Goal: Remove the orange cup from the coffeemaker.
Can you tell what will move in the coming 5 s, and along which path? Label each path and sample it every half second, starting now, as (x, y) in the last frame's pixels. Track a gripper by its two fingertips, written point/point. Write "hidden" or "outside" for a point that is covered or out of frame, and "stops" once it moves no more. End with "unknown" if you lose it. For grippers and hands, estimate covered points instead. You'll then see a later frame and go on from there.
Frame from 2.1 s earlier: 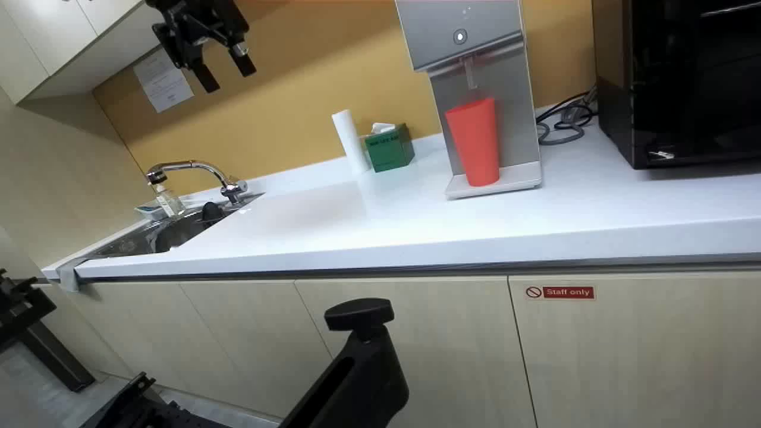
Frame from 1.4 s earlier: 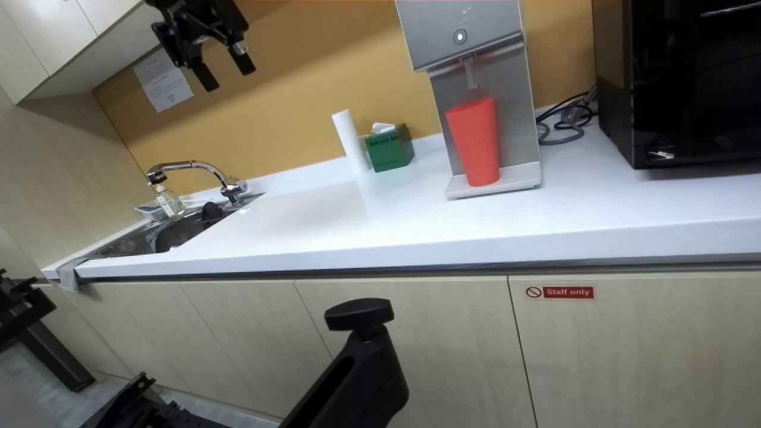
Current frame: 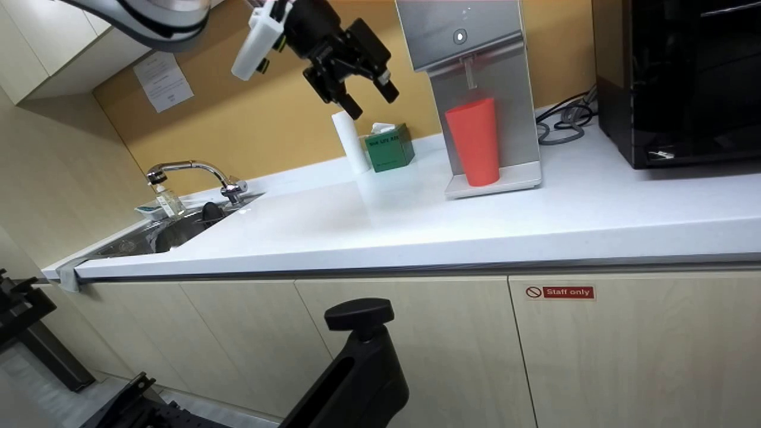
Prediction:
black two-finger gripper: (358, 117)/(392, 100) (369, 128)/(404, 116) (375, 135)/(411, 125) (389, 148)/(425, 142) (400, 153)/(437, 149) (411, 156)/(447, 152) (420, 156)/(457, 152) (429, 156)/(466, 152) (441, 156)/(477, 155) (459, 153)/(493, 152) (466, 150)/(496, 150)

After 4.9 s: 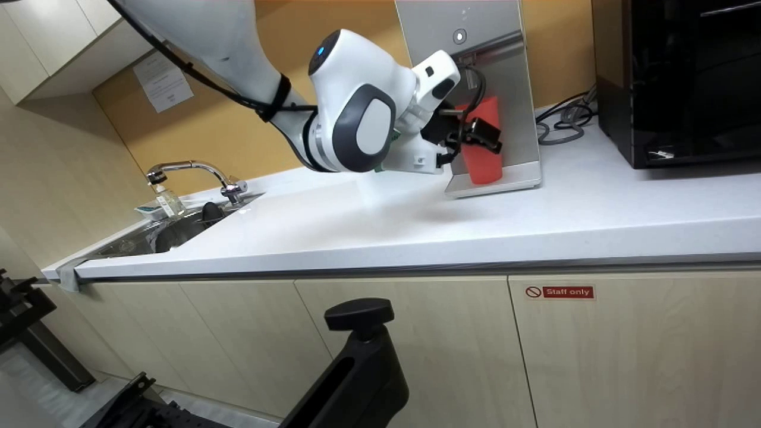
orange plastic cup: (479, 140) (461, 146) (444, 152) (420, 157) (386, 159) (380, 163) (388, 169) (388, 179) stops
black two-finger gripper: (468, 150)/(498, 150) (453, 153)/(480, 153) (437, 157)/(462, 156) (415, 160)/(438, 159) (381, 163)/(403, 161) (374, 166)/(397, 166) (381, 171)/(405, 173) (381, 180)/(404, 181) (374, 188)/(404, 187) (356, 208)/(393, 204) (349, 211)/(384, 204)

